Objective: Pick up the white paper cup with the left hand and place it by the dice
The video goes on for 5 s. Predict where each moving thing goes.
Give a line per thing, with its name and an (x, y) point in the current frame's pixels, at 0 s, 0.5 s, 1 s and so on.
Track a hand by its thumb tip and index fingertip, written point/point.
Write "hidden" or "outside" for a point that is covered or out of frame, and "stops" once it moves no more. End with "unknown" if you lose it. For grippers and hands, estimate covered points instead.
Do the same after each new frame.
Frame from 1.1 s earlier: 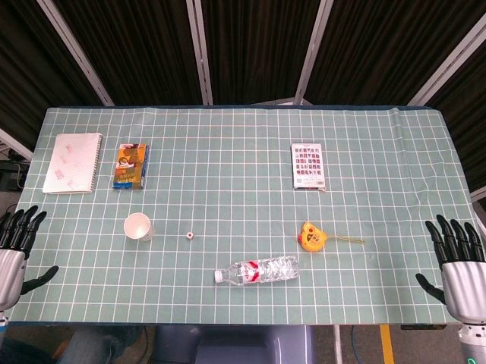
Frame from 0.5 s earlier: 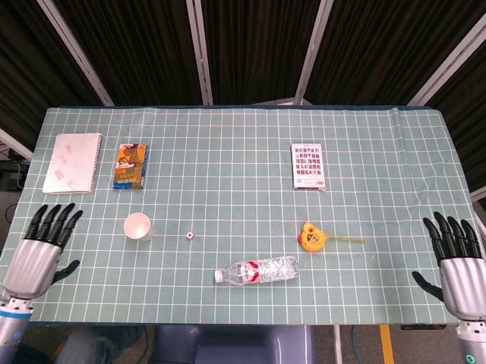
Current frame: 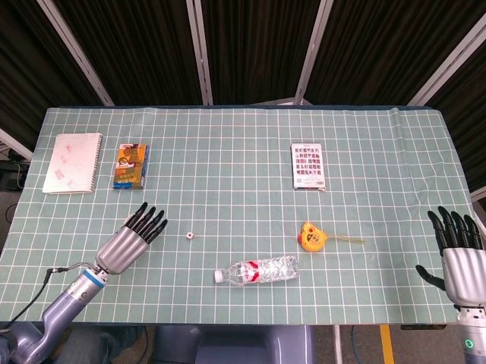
white paper cup: (140, 227) (140, 227) (137, 227) (135, 229) (134, 228) (137, 217) (138, 215) (135, 218) (137, 218) (153, 216) (179, 223)
left robot hand: (149, 244)/(167, 220) (150, 240)/(168, 221) (147, 241)/(157, 227) (139, 241)/(141, 219) (136, 241)/(137, 215) (130, 239)/(137, 195) (145, 233)/(159, 199) (149, 232)/(165, 209) (148, 229)/(157, 212) (156, 226)/(159, 202) (178, 228)/(176, 206)
right robot hand: (417, 266)/(429, 212) (418, 264)/(431, 210) (419, 263)/(434, 209) (415, 264)/(428, 210) (416, 265)/(429, 210) (416, 265)/(429, 210) (420, 264)/(434, 209) (423, 263)/(439, 208) stops

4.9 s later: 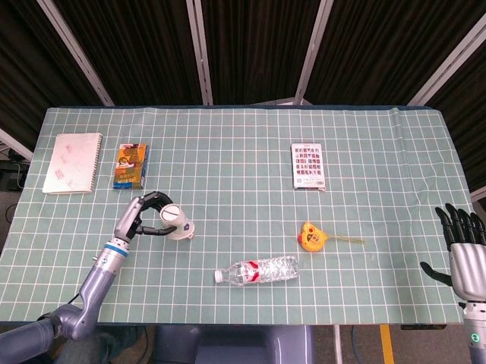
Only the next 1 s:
white paper cup: (177, 222) (188, 227) (191, 233)
left robot hand: (175, 227)/(174, 205) (187, 232)/(185, 210) (190, 240)/(188, 196)

